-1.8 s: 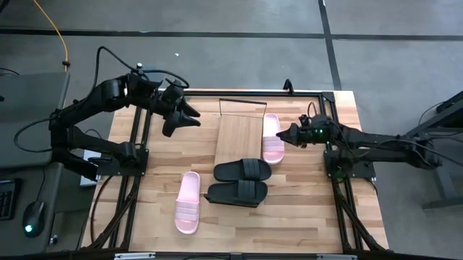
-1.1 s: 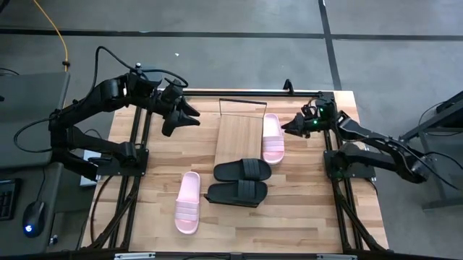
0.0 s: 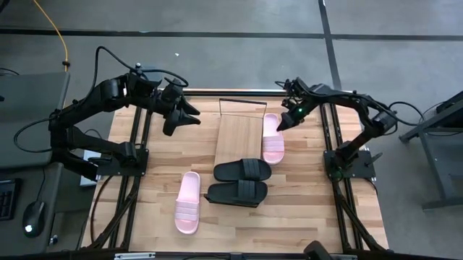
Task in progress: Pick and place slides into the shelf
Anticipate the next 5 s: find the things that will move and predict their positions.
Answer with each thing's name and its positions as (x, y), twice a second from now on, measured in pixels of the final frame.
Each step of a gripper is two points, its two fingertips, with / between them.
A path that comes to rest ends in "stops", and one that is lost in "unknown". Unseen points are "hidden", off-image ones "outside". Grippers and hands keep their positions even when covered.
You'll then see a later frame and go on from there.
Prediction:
pink slide sandal: (273, 139) (273, 139) (273, 139) (273, 142) (274, 143) (275, 144) (275, 144) (275, 142) (278, 138) (281, 134) (281, 132)
robot's right gripper: (277, 131)/(281, 131) (274, 137)/(278, 135) (273, 139)/(277, 136) (274, 146)/(278, 144) (274, 151)/(278, 150) (273, 149)/(275, 148) (273, 148)/(274, 148) (273, 148)/(273, 148) (279, 142)/(279, 142) (282, 134)/(282, 134) (277, 130)/(277, 130)

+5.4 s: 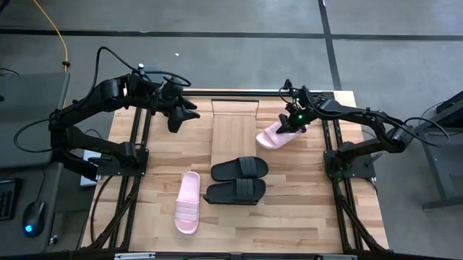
pink slide sandal: (280, 133) (279, 122) (277, 116) (274, 119) (270, 122) (264, 125) (248, 128) (240, 136) (237, 140) stops
robot's right gripper: (277, 133)/(277, 133) (275, 117)/(275, 117) (270, 115)/(270, 115) (268, 119)/(268, 119) (267, 122)/(267, 122) (260, 123)/(260, 123) (241, 127)/(241, 127) (235, 137)/(235, 137) (232, 142)/(232, 142) stops

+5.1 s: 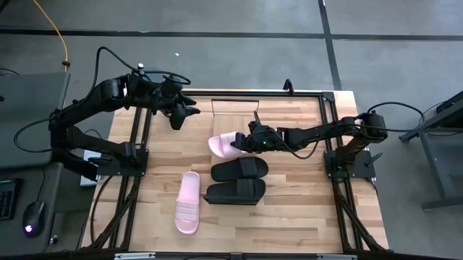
pink slide sandal: (237, 143) (234, 145) (232, 147) (231, 148) (230, 149) (229, 149) (229, 149) (229, 150) (229, 152) (229, 156) (229, 156)
robot's right gripper: (231, 145)/(231, 145) (227, 149)/(227, 149) (227, 150)/(227, 150) (227, 150)/(229, 151) (230, 149)/(233, 150) (238, 140)/(242, 140) (246, 134)/(250, 134) (251, 132)/(255, 132) (249, 144)/(254, 144) (250, 147)/(254, 146) (248, 134)/(252, 134)

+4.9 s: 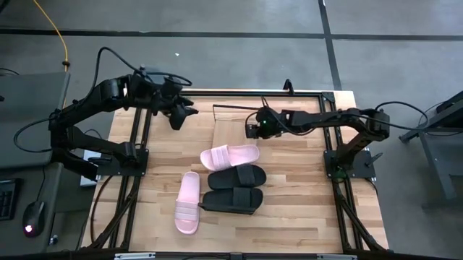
robot's left gripper: (193, 105)/(196, 111) (180, 114)/(183, 121) (170, 122)/(173, 128) (166, 131)/(168, 137) (162, 132)/(164, 136) (166, 153)/(166, 158) (169, 187)/(169, 192) (176, 195)/(176, 201) (178, 192)/(179, 198) (181, 196)/(181, 203) (183, 198)/(184, 205)
robot's right gripper: (249, 135)/(253, 135) (241, 129)/(244, 129) (233, 123)/(235, 123) (231, 126)/(234, 127) (231, 130)/(233, 131) (232, 136)/(233, 136) (232, 141)/(233, 141) (232, 143)/(234, 142) (232, 147)/(233, 147) stops

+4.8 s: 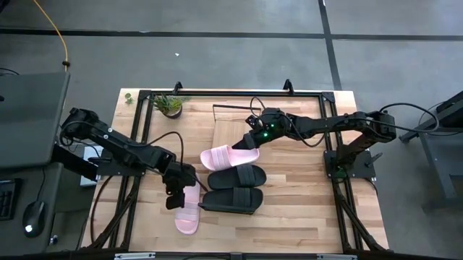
pink slide sandal: (188, 203) (188, 203) (189, 205) (189, 206) (190, 208) (190, 209) (188, 210) (181, 209) (174, 203) (168, 196) (169, 198)
robot's left gripper: (183, 199)/(183, 206) (184, 201)/(184, 208) (185, 206)/(185, 212) (187, 207)/(186, 213) (183, 211)/(183, 217) (184, 215)/(184, 216) (183, 216)/(183, 217) (175, 216)/(175, 216) (169, 212)/(169, 212) (159, 202)/(159, 202) (148, 202)/(148, 202)

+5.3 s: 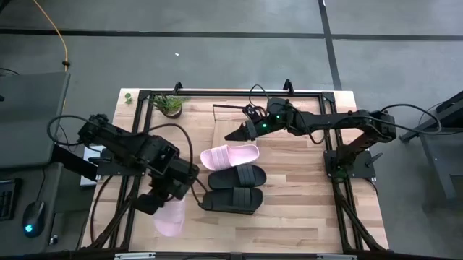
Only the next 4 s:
pink slide sandal: (171, 200) (192, 186) (199, 190) (201, 191) (199, 195) (197, 196) (198, 193) (205, 189) (204, 188)
robot's left gripper: (162, 204)/(162, 204) (183, 190)/(183, 190) (190, 194)/(190, 194) (191, 195)/(191, 195) (193, 196)/(193, 196) (191, 196)/(191, 196) (192, 194)/(192, 194) (195, 190)/(195, 190) (194, 190)/(194, 190)
robot's right gripper: (225, 139)/(226, 140) (225, 147)/(226, 147) (224, 150)/(225, 150) (223, 160)/(224, 159) (212, 169)/(213, 168) (204, 174)/(207, 170) (204, 170)/(207, 166) (198, 160)/(199, 158) (198, 156)/(199, 155)

